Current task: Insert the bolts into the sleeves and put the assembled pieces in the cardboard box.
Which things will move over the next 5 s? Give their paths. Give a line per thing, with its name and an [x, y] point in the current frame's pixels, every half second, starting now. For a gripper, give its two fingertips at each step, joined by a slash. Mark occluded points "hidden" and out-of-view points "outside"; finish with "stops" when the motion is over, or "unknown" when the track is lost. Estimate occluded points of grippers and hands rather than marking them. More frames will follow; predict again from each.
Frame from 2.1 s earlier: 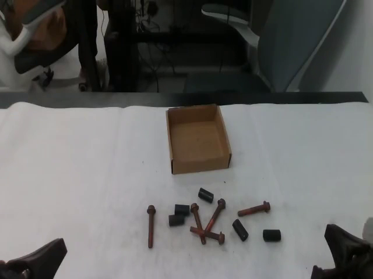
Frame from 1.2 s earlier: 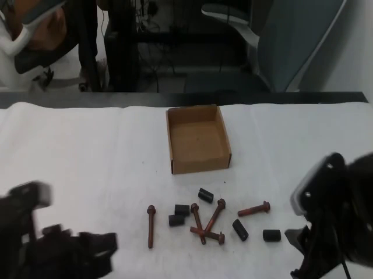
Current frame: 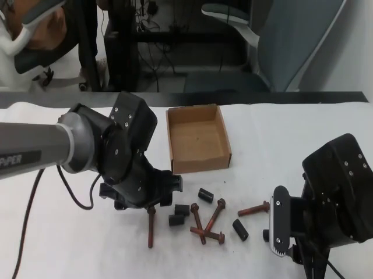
rusty bolt: [151, 226] [151, 226] [151, 226] [138, 230] [146, 201] [184, 174] [215, 152] [217, 149] [219, 145] [226, 133] [230, 124]
black sleeve: [272, 235] hidden hidden hidden [256, 226] [233, 207] [216, 190] [218, 182] [219, 170] [226, 143] [230, 122]
left gripper: [120, 208]/[166, 203] [117, 221]/[162, 218] [115, 222]/[158, 218] [132, 221]/[143, 220] [139, 191]/[149, 191] [178, 152]/[190, 158] [210, 119]/[224, 130] [211, 117]/[226, 127] [201, 126]/[221, 137] [178, 147]/[207, 157] [158, 166]/[195, 176]
right gripper: [287, 253]/[298, 225] [281, 250]/[291, 223] [274, 254]/[282, 224] [268, 245]/[273, 231] [254, 235]/[261, 221] [230, 218]/[238, 204] [212, 201]/[222, 188] [214, 193]/[223, 180] [214, 180]/[224, 168] [220, 152]/[231, 140] [225, 129]/[236, 117]

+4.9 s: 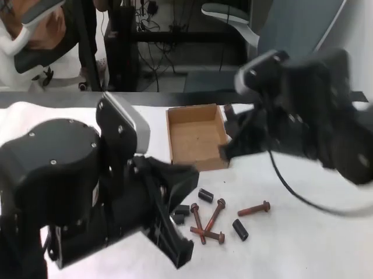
rusty bolt: [231, 123] [226, 128] [221, 134] [217, 138] stops
black sleeve: [231, 121] [225, 126] [219, 131] [214, 135] stops
black sleeve: [177, 220] [177, 220] [177, 220] [177, 220] [177, 220] [177, 220] [173, 196] [167, 157] [160, 117] [156, 95] [152, 85]
left gripper: [159, 164]/[196, 173] [156, 172]/[187, 189] [154, 181]/[177, 204] [153, 189]/[170, 218] [163, 197]/[171, 225] [173, 205]/[173, 232] [172, 187]/[171, 211] [165, 151]/[168, 169] [157, 115]/[164, 128] [152, 97]/[160, 106] [147, 90]/[157, 99]
right gripper: [226, 129]/[237, 117] [221, 130]/[233, 118] [216, 132]/[229, 118] [215, 135]/[229, 122] [227, 142]/[248, 141] [239, 150]/[266, 160] [250, 166]/[271, 170] [259, 188]/[265, 173] [268, 210]/[259, 177] [272, 224]/[257, 182] [272, 234]/[257, 188]

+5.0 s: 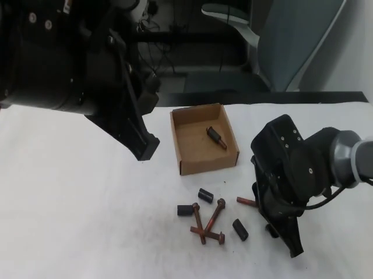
rusty bolt: [254, 204] [253, 202] [252, 203] [241, 163] [232, 99] [209, 105] [176, 162] [171, 171] [173, 168] [169, 191] [173, 186]
black sleeve: [152, 85] [152, 85] [146, 73] [128, 47] [143, 155] [157, 210] [165, 208] [168, 208] [170, 209] [169, 207] [174, 183]
left gripper: [147, 90]/[157, 99] [147, 89]/[156, 99] [142, 78]/[152, 87] [122, 48]/[137, 59] [139, 156]/[151, 167] [153, 211]/[165, 222] [161, 209]/[173, 220] [164, 209]/[176, 220] [166, 210]/[177, 221] [164, 207]/[176, 218] [169, 181]/[180, 192]
right gripper: [272, 234]/[257, 188] [268, 220]/[259, 188] [266, 213]/[263, 199] [247, 158]/[250, 148] [232, 83]/[243, 73] [205, 84]/[219, 73] [169, 140]/[184, 127] [163, 149]/[179, 136] [165, 146]/[181, 133] [157, 174]/[179, 152] [180, 203]/[211, 168]

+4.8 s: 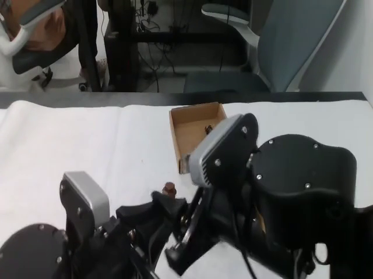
rusty bolt: [169, 206] [180, 156] [196, 138] [201, 136] [194, 143] [195, 143] hidden hidden hidden [195, 143] [195, 143]
black sleeve: [169, 205] [181, 151] [196, 133] [201, 133] [194, 140] [195, 140] hidden hidden hidden hidden hidden
rusty bolt: hidden [213, 214] [213, 214] [213, 214] [213, 214] [213, 214] [213, 215] [212, 212] [217, 192] [234, 152] [228, 152]
black sleeve: hidden [240, 227] [240, 227] [240, 227] [245, 215] [263, 194] [286, 199] [291, 191] [293, 191] [298, 198] [263, 203]
rusty bolt: hidden [207, 232] [207, 232] [207, 232] [207, 232] [207, 232] [207, 232] [207, 232] [206, 240] [205, 257] [205, 257]
left gripper: [163, 203]/[175, 215] [177, 148]/[187, 158] [193, 129]/[203, 140] [199, 120]/[214, 130] [192, 136]/[215, 147] [194, 184]/[219, 197] [203, 201]/[229, 215] [207, 206]/[224, 216] [217, 183]/[226, 188] [234, 136]/[243, 144] [228, 133]/[238, 141]
right gripper: [154, 195]/[188, 161] [220, 214]/[247, 177] [234, 231]/[255, 202] [237, 237]/[250, 220] [244, 221]/[253, 212] [261, 203]/[271, 192] [282, 211]/[295, 197] [286, 204]/[300, 191] [287, 205]/[301, 192] [292, 214]/[305, 203] [256, 220]/[270, 208]

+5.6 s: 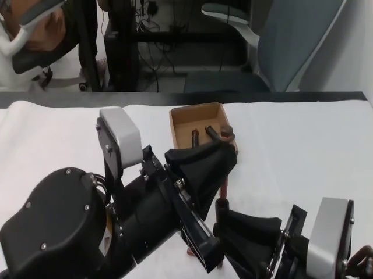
rusty bolt: [225, 164] [228, 168] [241, 181] [259, 147] [248, 124] [218, 132] [212, 142] [212, 143] [212, 144] hidden hidden
black sleeve: [222, 210] [226, 204] [240, 190] [258, 141] [247, 119] [217, 129] hidden hidden [210, 147] hidden hidden
rusty bolt: hidden hidden [193, 222] [193, 222] [193, 222] [193, 222] [194, 222] [194, 222] [194, 222] [196, 222] [193, 208]
black sleeve: hidden hidden [183, 209] [183, 209] [183, 209] [183, 209] hidden hidden [119, 126] [105, 121] [107, 155]
left gripper: [223, 143]/[234, 152] [225, 148]/[237, 158] [220, 160]/[245, 187] [185, 167]/[214, 206] [170, 178]/[186, 211] [180, 197]/[182, 217] [184, 205]/[183, 219] [145, 161]/[149, 171] [116, 121]/[128, 130] [101, 116]/[118, 126] [101, 150]/[119, 161]
right gripper: [215, 228]/[228, 213] [217, 221]/[231, 205] [230, 203]/[245, 190] [250, 154]/[264, 143] [238, 126]/[250, 118] [203, 124]/[215, 118] [196, 112]/[221, 119] [204, 166]/[231, 160] [203, 206]/[231, 194] [196, 216]/[215, 209] [188, 197]/[199, 194]

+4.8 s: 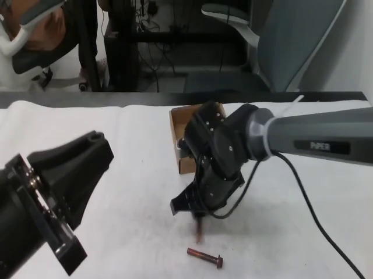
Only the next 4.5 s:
rusty bolt: [199, 222] [184, 188] [170, 160] [165, 160] [161, 159] [159, 158] [159, 162] [162, 177] [163, 169] [168, 122]
black sleeve: [96, 141] [124, 176] [149, 205] [157, 202] [158, 196] [159, 196] [159, 199] hidden [163, 158] [169, 114]
left gripper: [90, 136]/[109, 147] [118, 171]/[134, 182] [143, 199]/[157, 210] [151, 197]/[164, 207] [152, 191]/[165, 201] [153, 191]/[166, 201] [154, 193]/[168, 204] [156, 185]/[170, 196] [157, 157]/[170, 166] [164, 109]/[174, 116]
right gripper: [195, 214]/[205, 212] [176, 172]/[189, 166] [159, 138]/[174, 128] [153, 138]/[168, 127] [148, 137]/[163, 127] [146, 135]/[161, 124] [145, 138]/[160, 128] [149, 158]/[164, 146] [173, 193]/[196, 166] [207, 206]/[222, 171]

